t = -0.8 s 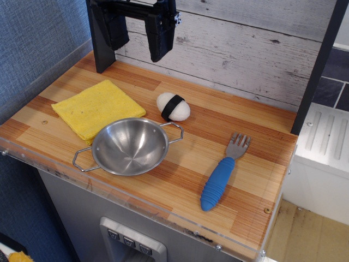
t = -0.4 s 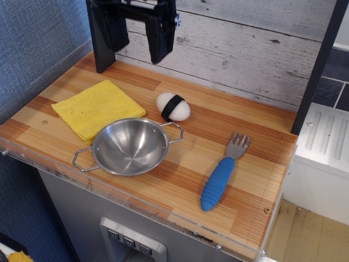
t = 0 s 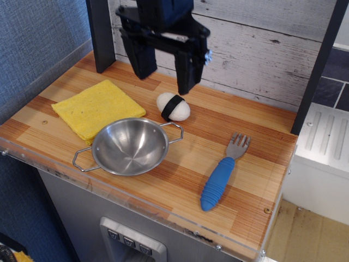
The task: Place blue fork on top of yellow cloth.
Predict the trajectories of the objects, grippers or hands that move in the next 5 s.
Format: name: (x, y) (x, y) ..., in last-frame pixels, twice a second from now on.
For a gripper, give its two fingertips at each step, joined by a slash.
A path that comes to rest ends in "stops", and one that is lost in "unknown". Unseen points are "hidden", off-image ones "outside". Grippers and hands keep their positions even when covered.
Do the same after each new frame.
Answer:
blue-handled fork: (224, 172) (224, 172) (224, 172) (224, 172) (224, 172) (227, 173) (227, 175) (229, 160) (197, 125) (141, 87) (105, 81)
black robot gripper: (146, 76)/(185, 93) (169, 112)/(210, 130) (193, 148)/(235, 166) (208, 175)/(251, 195) (195, 176)/(236, 195) (210, 179)/(236, 191) (214, 181)/(235, 191) (216, 165)/(238, 175) (186, 129)/(208, 138) (132, 91)/(153, 97) (95, 86)/(116, 91)

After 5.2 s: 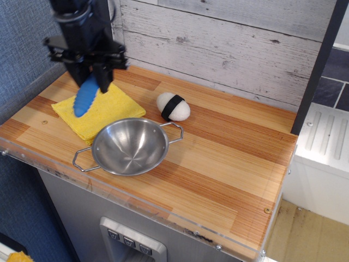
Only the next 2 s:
blue-handled fork: (94, 81) (84, 87) (95, 99) (95, 102) (96, 104)
black robot gripper: (83, 87)/(104, 92) (73, 95)/(92, 99) (83, 106)/(103, 110) (79, 110)/(107, 114) (77, 112)/(109, 116)

